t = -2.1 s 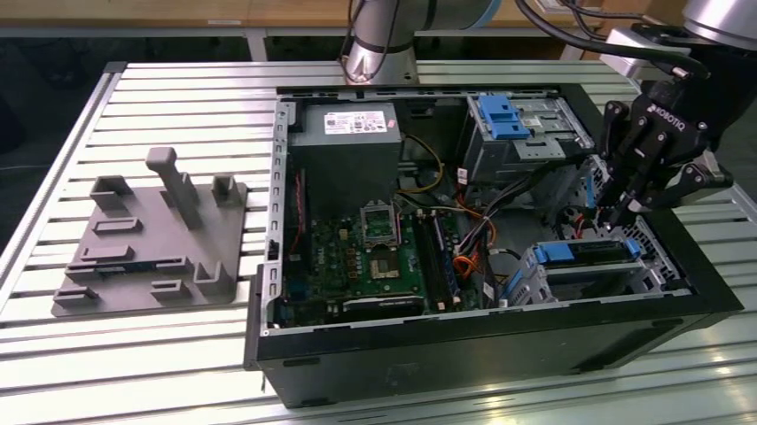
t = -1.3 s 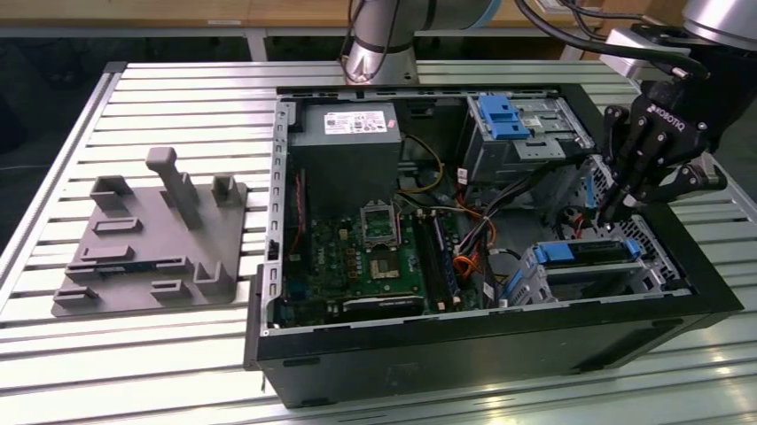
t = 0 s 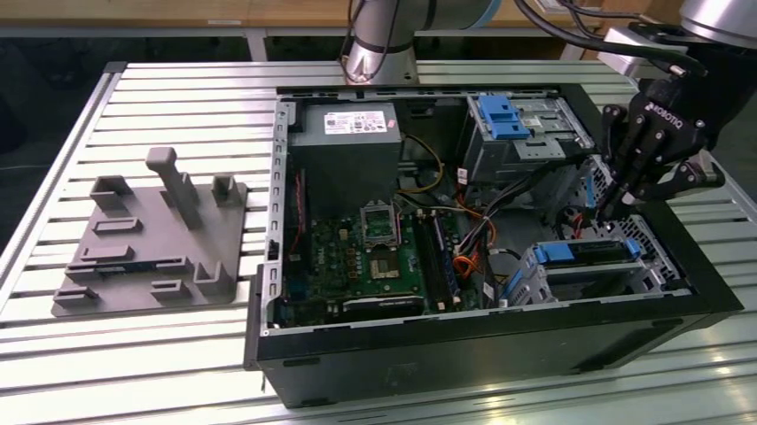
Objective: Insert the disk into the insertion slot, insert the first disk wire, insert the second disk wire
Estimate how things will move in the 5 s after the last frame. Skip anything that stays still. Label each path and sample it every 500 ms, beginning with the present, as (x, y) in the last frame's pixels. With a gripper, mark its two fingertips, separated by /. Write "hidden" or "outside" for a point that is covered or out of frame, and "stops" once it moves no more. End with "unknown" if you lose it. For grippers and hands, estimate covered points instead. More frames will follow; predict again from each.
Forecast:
gripper: (607, 213)/(610, 217) (606, 213)/(609, 217) (607, 217)/(611, 221) (612, 225)/(616, 230) (614, 230)/(617, 235) stops

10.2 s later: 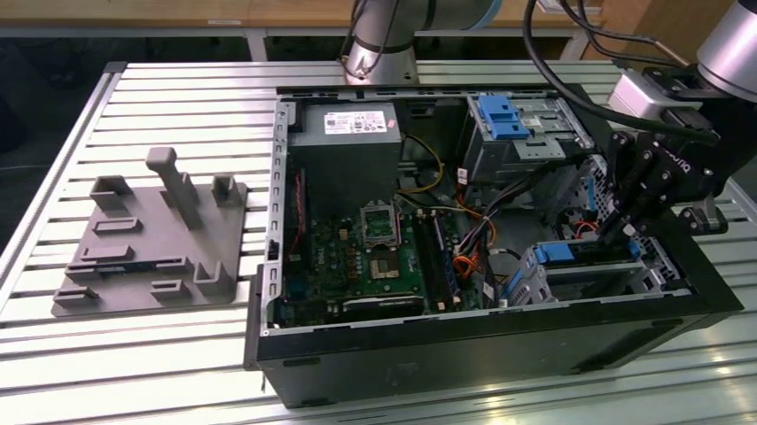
gripper: (607, 238)/(611, 243) (607, 239)/(610, 244) (605, 241)/(609, 246) (603, 242)/(607, 248) (602, 232)/(616, 252) (607, 224)/(621, 244) (609, 219)/(623, 239) (613, 209)/(627, 229) (614, 201)/(628, 220) stops

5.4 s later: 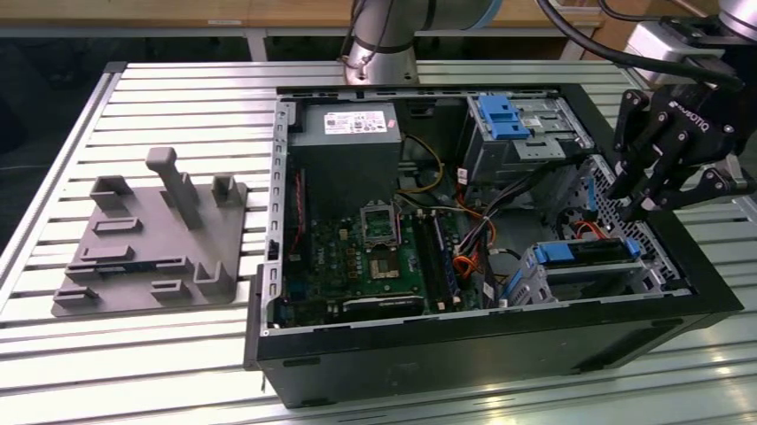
gripper: (613, 200)/(628, 220) (607, 190)/(620, 208) (609, 195)/(624, 213) (602, 197)/(618, 214) (593, 196)/(607, 212) (585, 199)/(599, 215) (582, 203)/(596, 219) stops

